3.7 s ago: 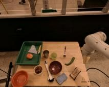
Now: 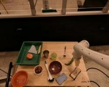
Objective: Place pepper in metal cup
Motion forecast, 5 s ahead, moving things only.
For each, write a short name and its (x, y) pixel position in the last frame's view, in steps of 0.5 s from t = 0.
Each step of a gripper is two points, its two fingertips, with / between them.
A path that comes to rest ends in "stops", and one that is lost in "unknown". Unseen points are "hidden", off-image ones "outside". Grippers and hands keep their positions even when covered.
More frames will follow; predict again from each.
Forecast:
green pepper: (71, 62) (71, 62) (71, 62) (71, 62) (71, 62) (71, 62) (69, 61) (68, 61) (67, 60) (65, 59) (64, 59)
robot's right gripper: (77, 66)/(73, 56) (76, 67)/(72, 57) (76, 68)/(72, 58) (76, 68)/(72, 57) (75, 67)/(70, 56) (74, 67)/(69, 57) (73, 66)/(69, 59) (72, 64)/(71, 63) (72, 62)/(72, 61) (71, 59)/(70, 59) (69, 60)/(69, 59)

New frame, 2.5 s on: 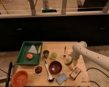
green pepper: (71, 62) (69, 61) (68, 61) (67, 60) (65, 59) (64, 59) (63, 58) (62, 57) (61, 57) (59, 56) (58, 56)
robot's right gripper: (74, 67)/(69, 57) (73, 66)/(69, 59) (72, 64)/(71, 63) (72, 62)/(72, 61) (71, 59)/(70, 59) (69, 60)/(69, 59) (65, 59)/(65, 58) (62, 58)/(62, 58) (61, 58)/(60, 58) (59, 58)/(59, 58) (58, 57)/(57, 57)

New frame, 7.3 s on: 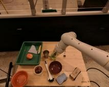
green pepper: (53, 55) (52, 54) (50, 54) (48, 53) (46, 52) (45, 52) (43, 52) stops
robot's right gripper: (54, 56)/(54, 55) (53, 55)/(52, 55) (51, 55)/(50, 54) (49, 54)/(49, 54) (48, 53)/(48, 53) (47, 53)/(46, 52) (45, 52)/(44, 52) (45, 52)/(44, 52) (45, 52)/(44, 52) (45, 52)/(45, 52) (48, 53)/(42, 51)

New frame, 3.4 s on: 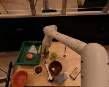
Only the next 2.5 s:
green pepper: (43, 52) (43, 52) (43, 52) (43, 52) (44, 52) (46, 53)
robot's right gripper: (45, 52)/(44, 52) (45, 52)/(44, 52) (45, 52)/(45, 52) (47, 53)/(43, 51) (51, 54)/(40, 50) (51, 54)/(41, 50)

